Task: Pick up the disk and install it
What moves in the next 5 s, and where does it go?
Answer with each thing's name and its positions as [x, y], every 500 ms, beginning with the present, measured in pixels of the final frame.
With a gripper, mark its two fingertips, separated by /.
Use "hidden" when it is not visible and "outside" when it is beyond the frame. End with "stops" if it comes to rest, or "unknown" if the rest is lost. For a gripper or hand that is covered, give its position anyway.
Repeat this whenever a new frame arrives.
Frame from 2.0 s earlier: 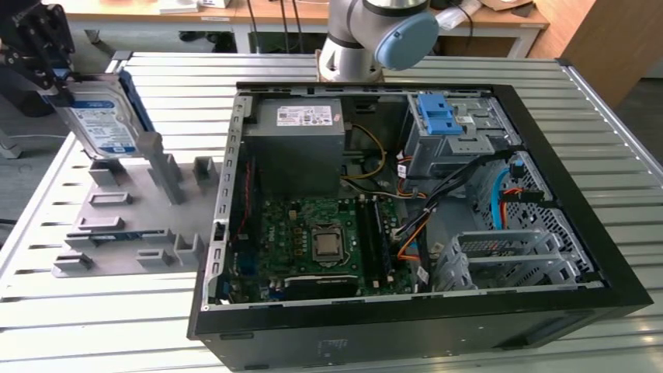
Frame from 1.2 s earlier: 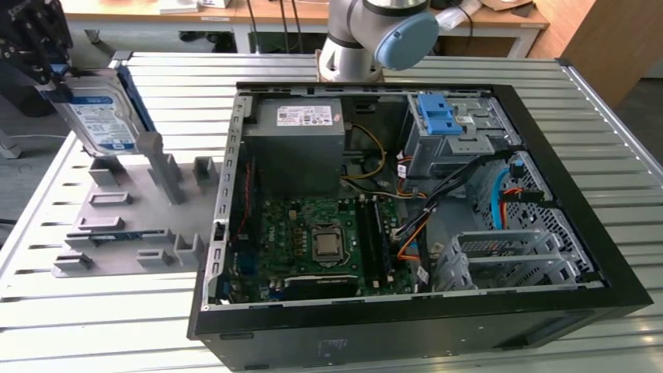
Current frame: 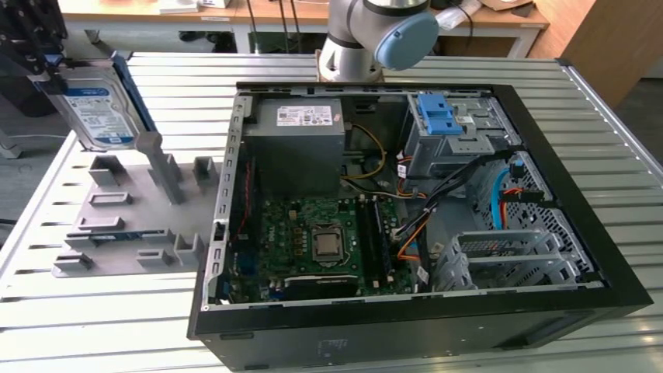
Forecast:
hard disk in blue caddy: [95, 105] [94, 99] [92, 96] [90, 92] [88, 87] [86, 83] [84, 79] [81, 75] [80, 70] [77, 65] [74, 59]
gripper: [67, 80]/[59, 92] [65, 76]/[56, 88] [62, 72]/[53, 84] [59, 67]/[50, 80] [57, 63]/[47, 75] [53, 58]/[44, 70] [50, 53]/[40, 65] [47, 48]/[37, 60] [43, 42]/[33, 54] [39, 36]/[29, 48] [35, 29]/[24, 41]

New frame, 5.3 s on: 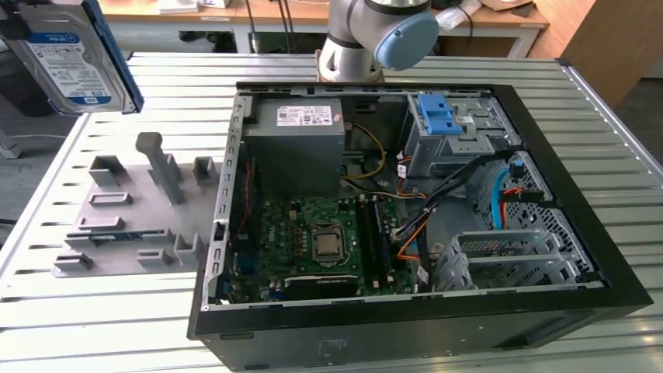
hard disk in blue caddy: [73, 56] [70, 50] [66, 43] [63, 36] [60, 31] [57, 25] [56, 22] [55, 22] [53, 25] stops
gripper: [33, 26]/[22, 38] [29, 20]/[17, 32] [25, 13]/[13, 25] [19, 3]/[6, 15] outside/[0, 6] outside outside outside outside outside outside

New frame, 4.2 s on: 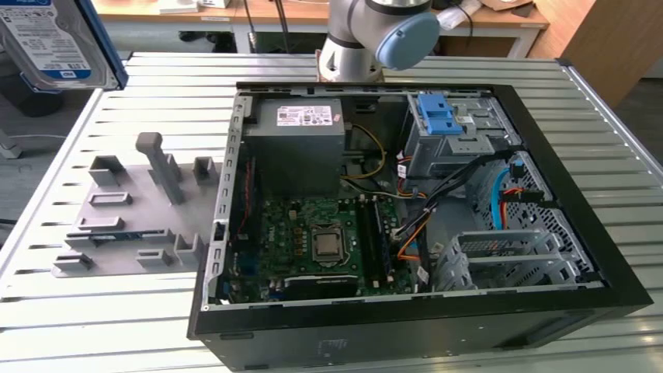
hard disk in blue caddy: [52, 26] [53, 28] [54, 31] [60, 32] [66, 34] [69, 35] [75, 37] [81, 38] [84, 39] [87, 40] [90, 40]
gripper: outside outside outside outside outside outside/[4, 8] outside/[9, 10] outside/[16, 11] outside/[22, 12] outside/[24, 12] outside/[27, 13]

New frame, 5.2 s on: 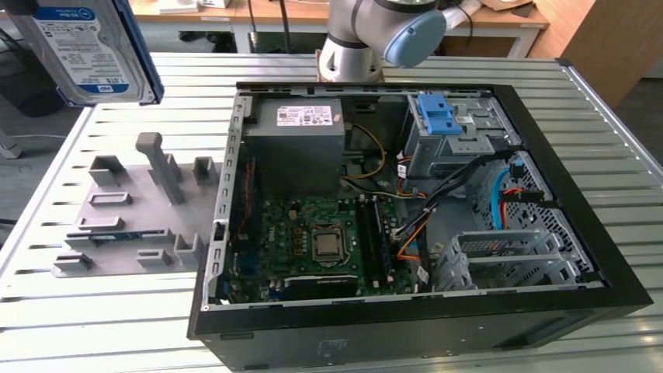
hard disk in blue caddy: [91, 40] [95, 41] [99, 41] [103, 41] [106, 42] [110, 42] [114, 43] [118, 43] [122, 44] [126, 44] [131, 45]
gripper: [41, 0]/[28, 13] [45, 1]/[32, 13] [50, 1]/[37, 14] [55, 1]/[42, 14] [58, 2]/[46, 15] [62, 2]/[50, 15] [67, 2]/[55, 15] [71, 2]/[60, 15] [73, 3]/[62, 15] [78, 3]/[67, 16] [85, 4]/[74, 17]

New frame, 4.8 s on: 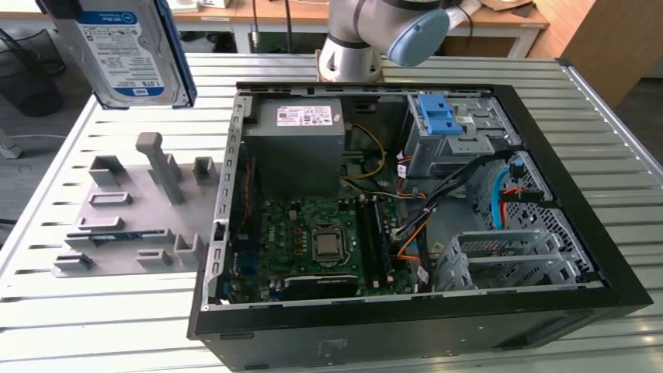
hard disk in blue caddy: [128, 45] [134, 47] [139, 49] [145, 51] [150, 53] [152, 57] [155, 60] [165, 61] [176, 63] [181, 64] [184, 69]
gripper: [82, 4]/[71, 17] [89, 5]/[78, 18] [98, 6]/[88, 19] [106, 8]/[96, 21] [106, 13]/[96, 26] [104, 17]/[94, 31] [108, 19]/[98, 34] [121, 21]/[111, 35] [135, 22]/[126, 36] [141, 23]/[132, 38] [140, 28]/[131, 43]

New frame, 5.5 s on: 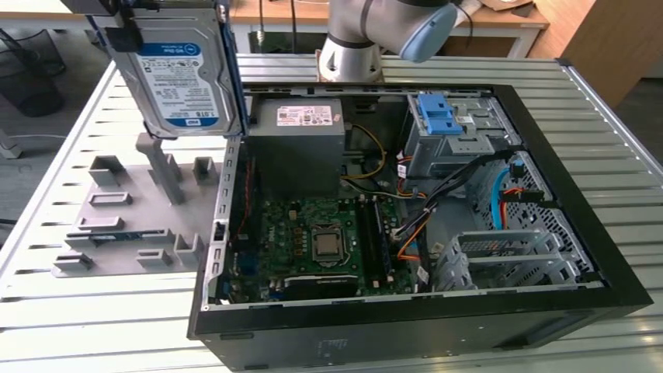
hard disk in blue caddy: [184, 75] [196, 77] [207, 78] [218, 79] [226, 80] [234, 82] [242, 84] [252, 86] [262, 88] [271, 90] [280, 92]
gripper: [141, 34]/[132, 49] [151, 36]/[143, 52] [166, 37]/[159, 52] [178, 38]/[171, 53] [187, 40]/[181, 55] [195, 42]/[190, 58] [205, 45]/[200, 61] [215, 46]/[210, 63] [224, 48]/[220, 65] [233, 51]/[230, 67] [243, 53]/[240, 69]

